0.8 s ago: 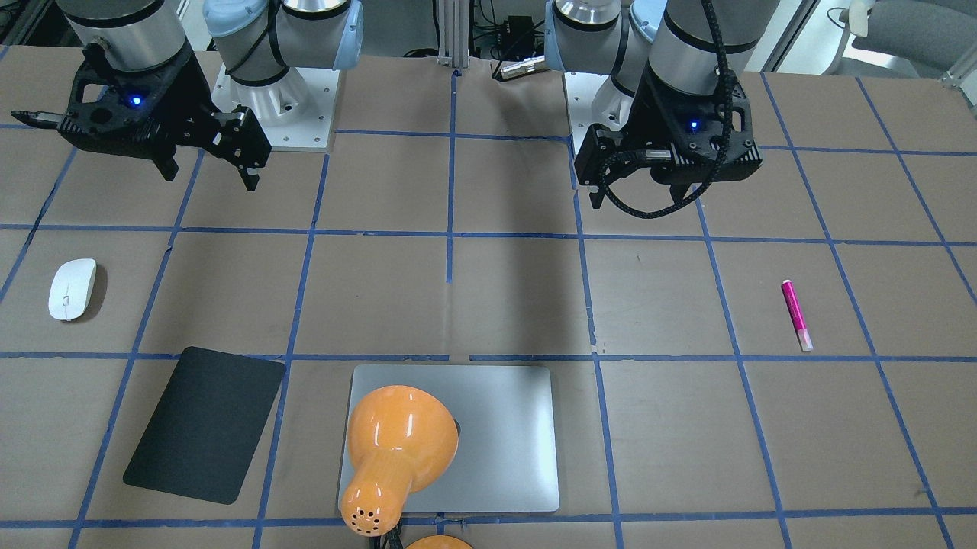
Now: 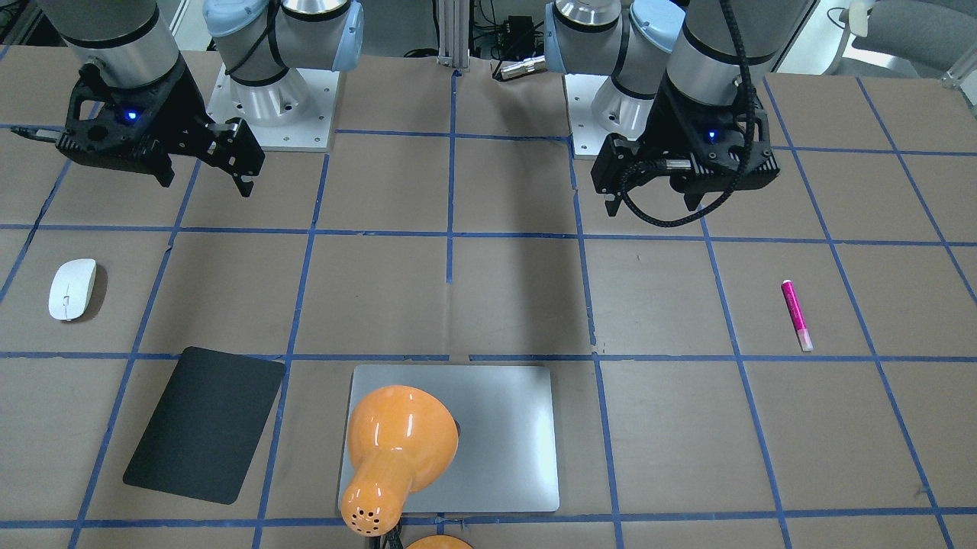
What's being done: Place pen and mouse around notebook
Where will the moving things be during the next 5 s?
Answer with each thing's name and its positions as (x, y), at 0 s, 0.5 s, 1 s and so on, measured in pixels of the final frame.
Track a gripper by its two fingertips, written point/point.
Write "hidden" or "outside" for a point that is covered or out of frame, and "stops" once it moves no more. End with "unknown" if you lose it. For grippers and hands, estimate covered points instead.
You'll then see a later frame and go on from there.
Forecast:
pink pen: (797, 316) (797, 316) (797, 316) (797, 316) (797, 316) (797, 316) (797, 316) (759, 302) (709, 283) (660, 265) (575, 268)
white computer mouse: (72, 288) (72, 288) (72, 288) (72, 288) (72, 288) (72, 288) (72, 288) (65, 289) (57, 289) (49, 290) (77, 320)
robot's left gripper: (685, 207)/(614, 212) (752, 235)/(690, 240) (815, 264)/(761, 267) (820, 290)/(772, 290) (814, 307)/(772, 308) (796, 314)/(777, 314) (794, 315)/(782, 316) (790, 308)/(782, 308) (745, 282)/(737, 285) (663, 260)/(657, 265) (570, 257)/(565, 265)
robot's right gripper: (247, 193)/(174, 183) (186, 203)/(113, 188) (120, 207)/(48, 197) (71, 225)/(5, 222) (74, 257)/(16, 258) (84, 282)/(28, 284) (94, 291)/(41, 293) (96, 291)/(47, 294) (88, 292)/(53, 294) (75, 294)/(39, 295) (83, 320)/(45, 317)

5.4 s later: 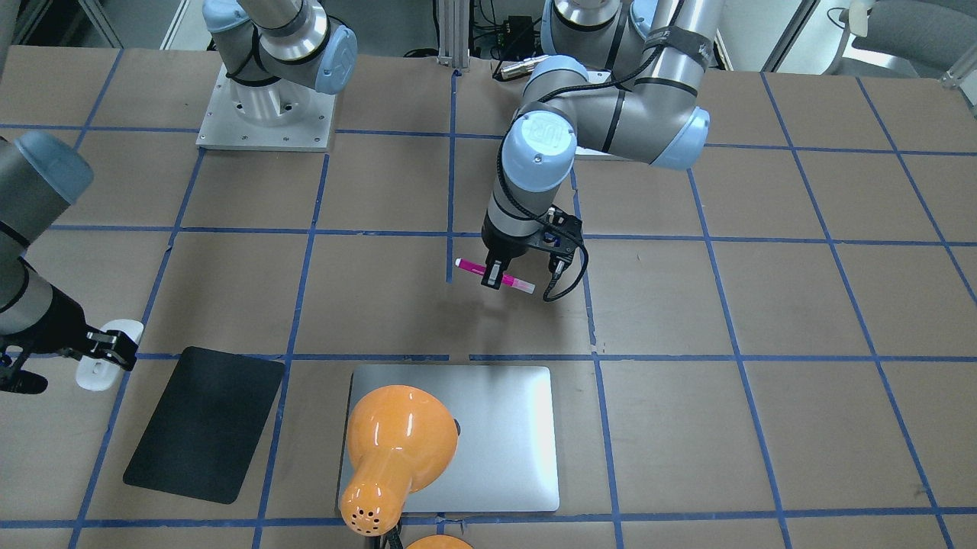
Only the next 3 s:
pink pen: (495, 276) (470, 287) (455, 294) stops
white computer mouse: (108, 354) (154, 401) (188, 431) (200, 435) stops
robot's left gripper: (494, 272)/(491, 281) (456, 291)/(454, 300) (453, 287)/(450, 305) (471, 267)/(445, 309) (555, 220)/(500, 240) (643, 210)/(575, 205) (678, 214)/(606, 209)
robot's right gripper: (129, 363)/(92, 358) (182, 429)/(144, 421) (213, 441)/(174, 431) (219, 442)/(163, 429) (206, 371)/(143, 358) (252, 272)/(183, 257) (254, 198)/(182, 183)

